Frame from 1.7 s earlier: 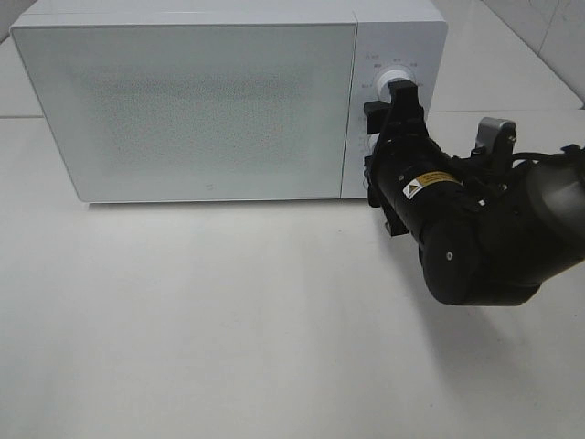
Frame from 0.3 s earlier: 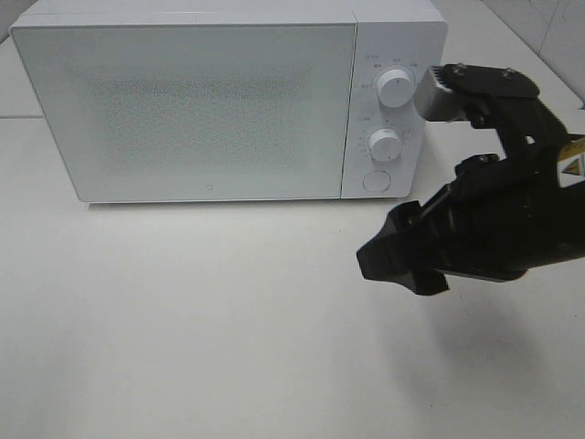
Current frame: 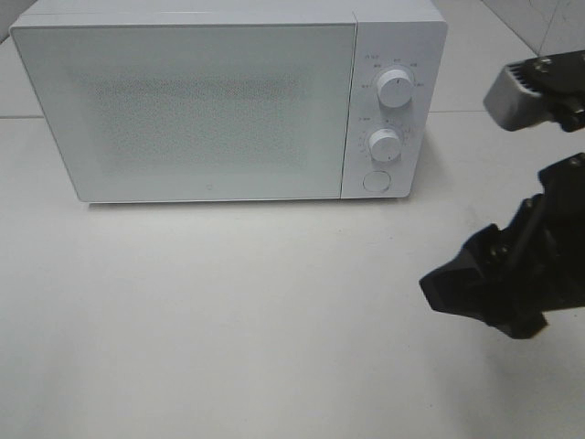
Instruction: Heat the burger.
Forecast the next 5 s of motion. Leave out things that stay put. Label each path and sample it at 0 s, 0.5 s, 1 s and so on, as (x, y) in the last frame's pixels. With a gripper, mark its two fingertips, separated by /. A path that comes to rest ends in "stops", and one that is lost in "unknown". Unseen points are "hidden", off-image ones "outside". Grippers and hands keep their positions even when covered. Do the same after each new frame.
black robot gripper: (425, 287)/(466, 252) outside outside outside outside outside outside (562, 151)/(551, 123) (527, 154)/(518, 103) (472, 191)/(477, 134) (416, 234)/(431, 186)

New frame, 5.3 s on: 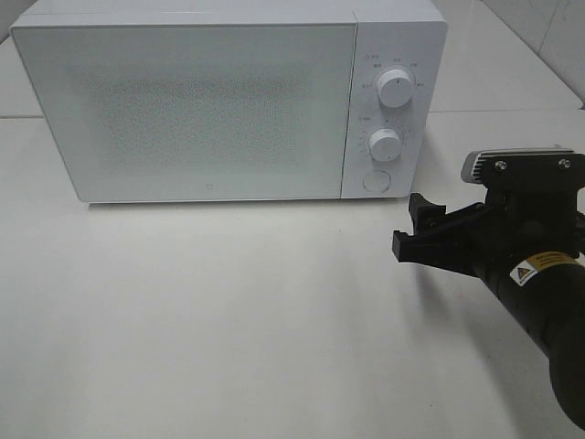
black robot gripper: (396, 245)/(414, 200) (406, 213)/(432, 192) (433, 202)/(448, 196) (444, 212)/(450, 209) (432, 213)/(438, 210) (417, 205)/(422, 201) (400, 196)/(405, 192) (383, 187)/(388, 184) (373, 185)/(378, 182) stops

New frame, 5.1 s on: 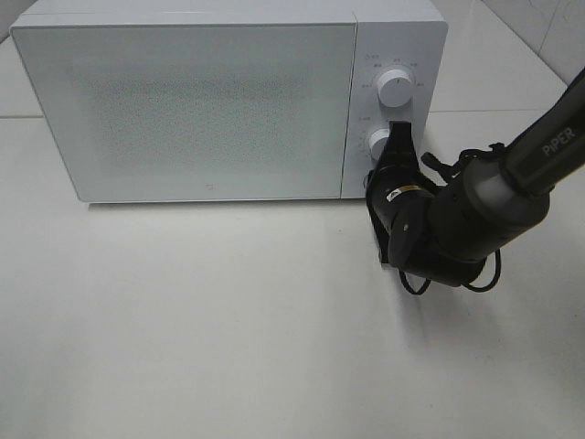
white microwave door: (194, 112) (187, 129) (174, 159) (118, 198) (74, 223) (65, 226) (58, 229) stops
black robot gripper: (374, 181)/(378, 178) (370, 183)/(374, 181) (367, 182)/(372, 179) (367, 181)/(371, 179) (366, 183)/(370, 180) (364, 187)/(369, 184) (358, 194)/(363, 191) (333, 211)/(338, 207) (342, 256)/(349, 252) (361, 275)/(369, 274) (361, 266)/(379, 262)

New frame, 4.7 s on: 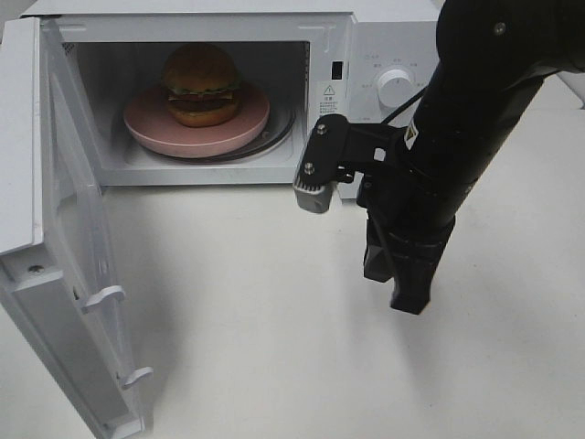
black robot gripper: (371, 276)/(380, 277) (354, 259)/(379, 252) (356, 253)/(388, 248) (329, 226)/(356, 227) (287, 202)/(301, 195) (251, 192)/(250, 170) (225, 185)/(221, 155) (209, 180)/(208, 149) (219, 167)/(216, 137) (209, 177)/(208, 142) (207, 156)/(207, 146)

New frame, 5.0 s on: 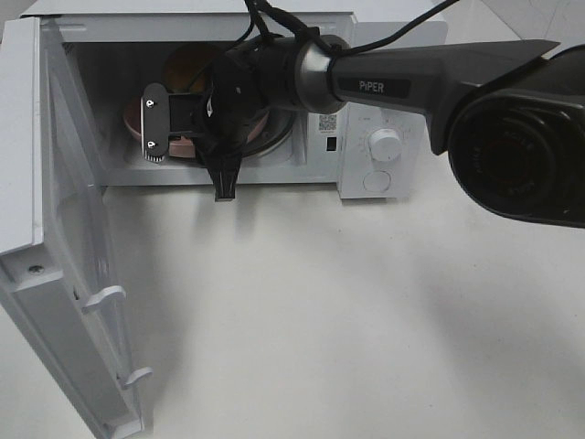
pink plate: (197, 120) (193, 123) (190, 126) (193, 128) (203, 131) (217, 144) (234, 156) (259, 168) (294, 184) (350, 202) (419, 217)
burger: (201, 85) (197, 87) (194, 89) (197, 90) (207, 90) (223, 103) (238, 115) (258, 122) (290, 132) (346, 145) (419, 157)
black robot gripper: (207, 156)/(207, 146) (202, 160)/(202, 150) (197, 163)/(197, 153) (204, 167)/(204, 157) (220, 171)/(220, 161) (244, 188)/(244, 177) (268, 204)/(268, 192) (298, 220)/(298, 208) (331, 244)/(330, 232) (377, 281)/(370, 269) (444, 305)/(437, 286)

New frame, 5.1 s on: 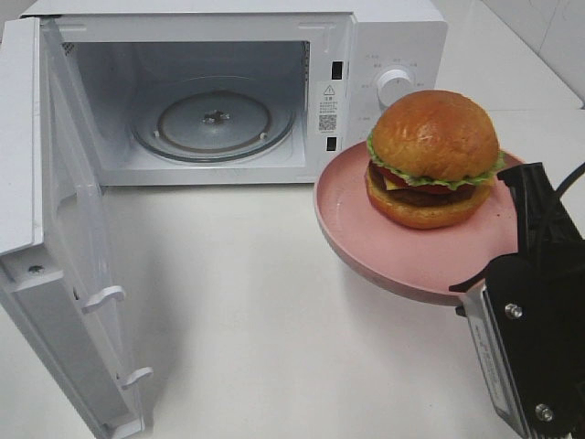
pink plate: (433, 219) (512, 229) (558, 223) (583, 219) hidden hidden hidden hidden (583, 331) stops
burger: (433, 159) (519, 171) hidden hidden hidden hidden hidden hidden hidden hidden hidden
black robot gripper: (458, 310)/(451, 289) (535, 306)/(530, 288) (566, 298)/(564, 282) outside outside (583, 375)/(583, 360) (574, 404)/(557, 392) (565, 406)/(548, 394) (553, 378)/(534, 353) (528, 326)/(488, 265) (558, 348)/(490, 306)

